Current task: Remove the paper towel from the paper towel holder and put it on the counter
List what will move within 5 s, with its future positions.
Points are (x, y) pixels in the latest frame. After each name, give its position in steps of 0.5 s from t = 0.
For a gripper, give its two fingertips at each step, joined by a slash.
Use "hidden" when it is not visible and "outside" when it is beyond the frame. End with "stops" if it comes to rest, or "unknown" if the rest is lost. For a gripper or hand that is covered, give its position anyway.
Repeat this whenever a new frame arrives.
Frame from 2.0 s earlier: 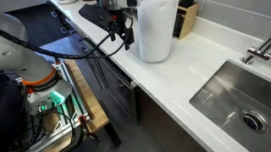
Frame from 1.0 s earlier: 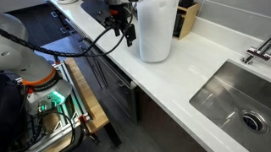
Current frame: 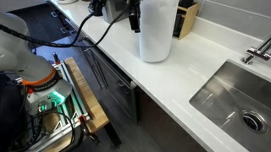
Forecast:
white paper towel roll: (157, 28) (158, 27) (159, 27) (157, 28) (155, 28) (156, 28) (157, 29) (159, 28) (159, 27) (158, 26) (158, 20)
gripper: (138, 32)/(138, 15) (143, 21)/(147, 1) (145, 15)/outside (147, 13)/outside (147, 10)/outside (150, 7)/outside (153, 9)/outside (155, 9)/outside (157, 5)/outside (158, 3)/outside outside

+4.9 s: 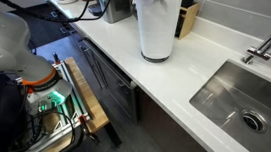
white paper towel roll: (158, 23) (158, 14) (161, 1) (162, 0) hidden hidden hidden hidden (109, 9) (115, 21) (117, 22)
gripper: outside outside outside outside outside outside outside outside outside (119, 2)/outside outside

